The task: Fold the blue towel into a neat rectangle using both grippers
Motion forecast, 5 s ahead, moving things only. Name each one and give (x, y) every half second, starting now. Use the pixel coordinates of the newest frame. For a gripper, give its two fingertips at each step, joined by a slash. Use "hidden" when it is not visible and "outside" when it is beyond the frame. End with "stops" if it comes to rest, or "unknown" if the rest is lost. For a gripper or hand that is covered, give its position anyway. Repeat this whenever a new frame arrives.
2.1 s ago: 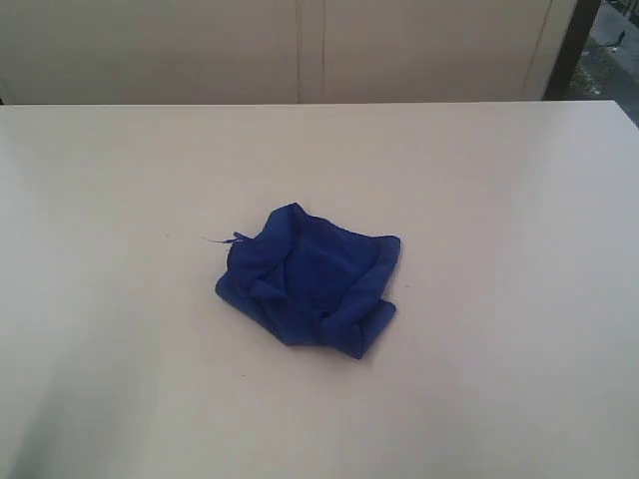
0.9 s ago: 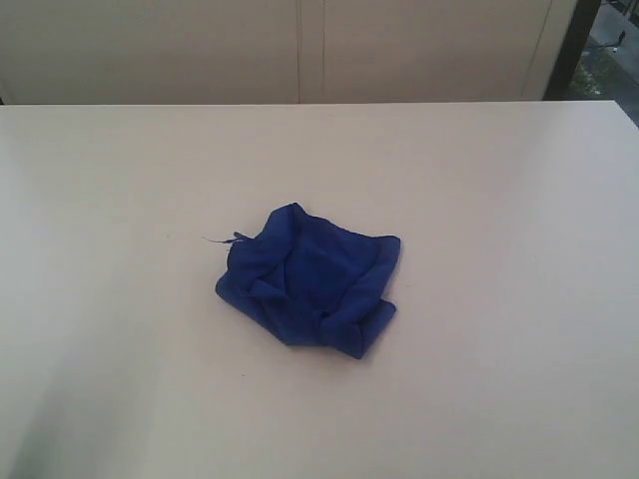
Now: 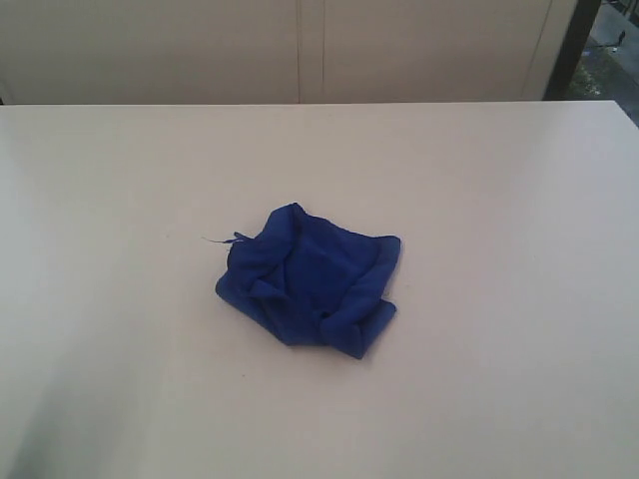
right gripper: outside outside (537, 153)/(561, 184) (412, 196)/(440, 223) (374, 200)/(405, 226) (344, 203)/(376, 230) (341, 207)/(374, 239) (339, 208)/(374, 240) (341, 209)/(377, 240) (351, 220)/(384, 255) (354, 225)/(386, 262)

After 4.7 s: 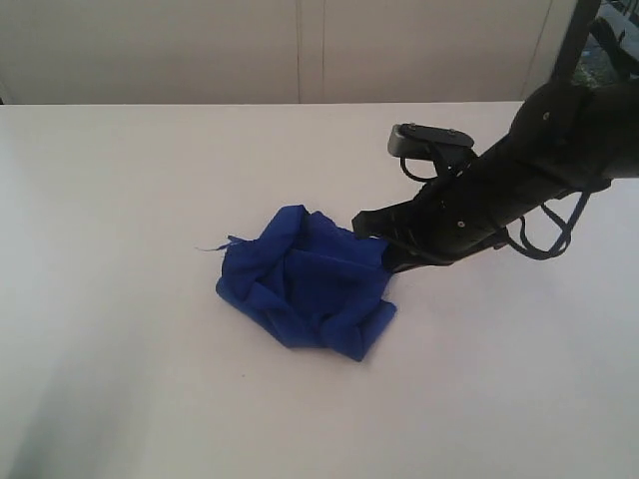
left gripper: outside outside outside outside outside outside outside (109, 237)/(109, 229) (170, 233)/(164, 209) (233, 229)/(220, 190) (247, 234)/(228, 197)
right gripper: (354, 225)/(386, 261) (354, 226)/(386, 263) (354, 227)/(386, 264) (354, 229)/(386, 265) (354, 229)/(386, 265) (354, 229)/(386, 265) (354, 228)/(386, 265) (354, 228)/(386, 264) (354, 228)/(386, 264) (356, 229)/(388, 266) (361, 239)/(394, 273)

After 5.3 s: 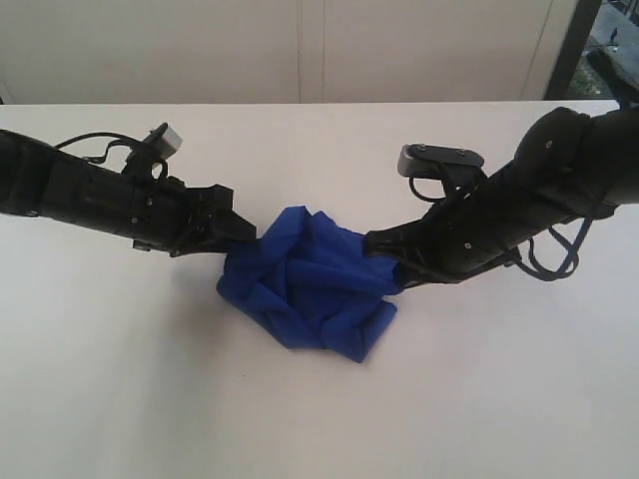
blue towel: (310, 283) (316, 276) (323, 265) (328, 286) (332, 315) (322, 340) (316, 370) (319, 410) (319, 422) (321, 411) (324, 389)
left gripper: (255, 237)/(233, 201) (241, 232)/(229, 204) (220, 219)/(222, 205) (150, 215)/(156, 202) (68, 214)/(75, 199) outside outside outside outside outside (72, 244)/(73, 233)
right gripper: (364, 244)/(397, 277) (380, 225)/(404, 251) (406, 196)/(415, 211) (498, 195)/(505, 211) (606, 202)/(614, 221) outside outside outside outside outside (544, 216)/(550, 231)

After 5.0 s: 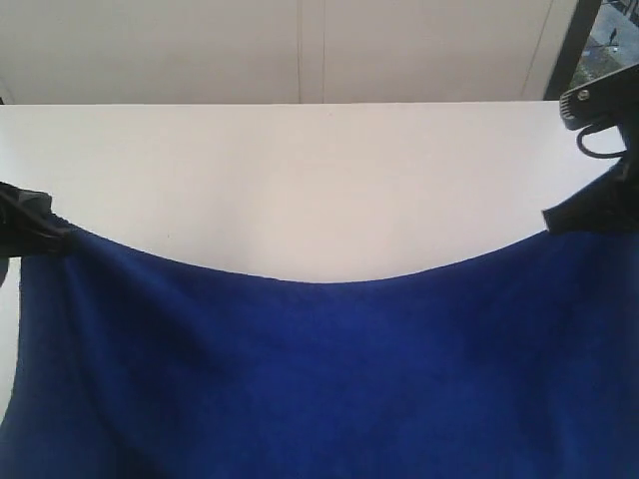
blue towel: (324, 389) (323, 366) (323, 346) (319, 336) stops
left gripper: (72, 244)/(73, 233) (105, 241)/(108, 232) (110, 234)/(113, 226) (113, 223)/(116, 215) (116, 225)/(119, 217) (109, 222)/(112, 213) (99, 230)/(103, 220) (79, 285)/(85, 273) (60, 339)/(66, 326) (57, 378)/(64, 364) (55, 386)/(63, 372)
right gripper: (544, 216)/(550, 231) (499, 215)/(503, 226) (520, 201)/(523, 211) (510, 203)/(513, 213) (506, 203)/(509, 214) (522, 189)/(524, 200) (537, 187)/(538, 199) (547, 236)/(548, 249) (557, 285)/(558, 300) (557, 327)/(560, 343) (557, 348)/(561, 364)

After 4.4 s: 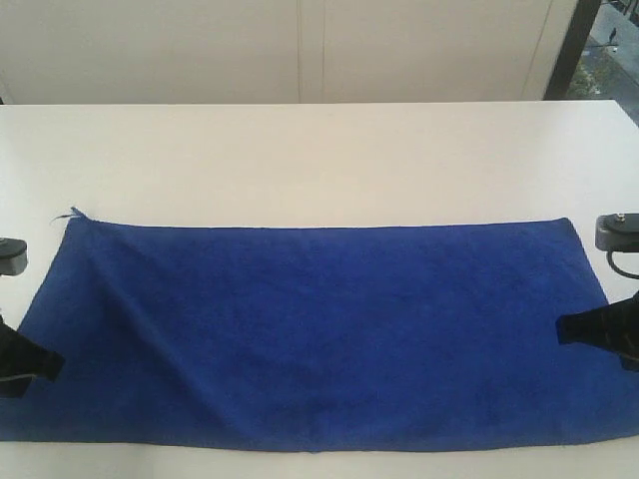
left gripper: (57, 376)/(64, 362) (56, 385)/(63, 371) (54, 393)/(63, 379) (52, 398)/(61, 383) (49, 400)/(58, 386) (47, 403)/(55, 388) (52, 371)/(60, 357) (59, 331)/(66, 317) (66, 290)/(73, 277) (104, 268)/(109, 257) (105, 246)/(109, 237)
right gripper: (557, 323)/(560, 339) (557, 344)/(561, 360) (557, 364)/(562, 381) (562, 376)/(567, 393) (570, 381)/(575, 399) (578, 387)/(583, 405) (569, 343)/(573, 360) (555, 286)/(557, 302) (541, 230)/(541, 243) (502, 205)/(503, 219) (488, 227)/(490, 238)

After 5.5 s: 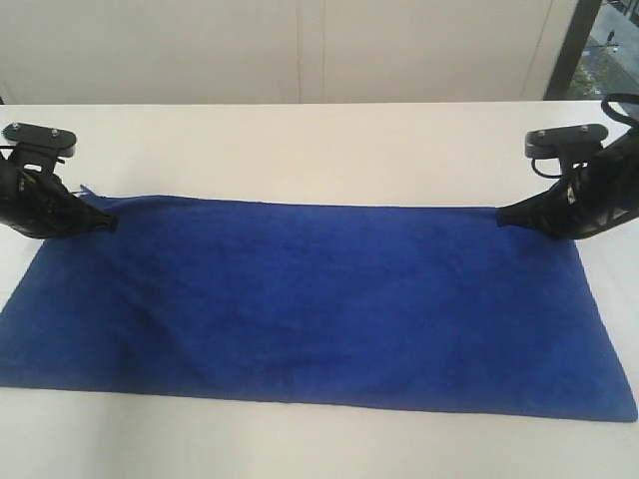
left gripper: (114, 229)/(117, 220) (110, 230)/(114, 221) (102, 224)/(107, 214) (102, 212)/(106, 203) (106, 221)/(110, 212) (103, 219)/(107, 210) (97, 213)/(101, 204) outside outside outside outside
right gripper: (496, 212)/(498, 224) (507, 191)/(509, 203) (528, 155)/(529, 168) (532, 146)/(533, 160) (534, 148)/(535, 162) (537, 150)/(538, 164) (543, 165)/(543, 179) (548, 203)/(548, 218) (553, 242)/(552, 257) (543, 226)/(543, 239) (536, 234)/(536, 247)

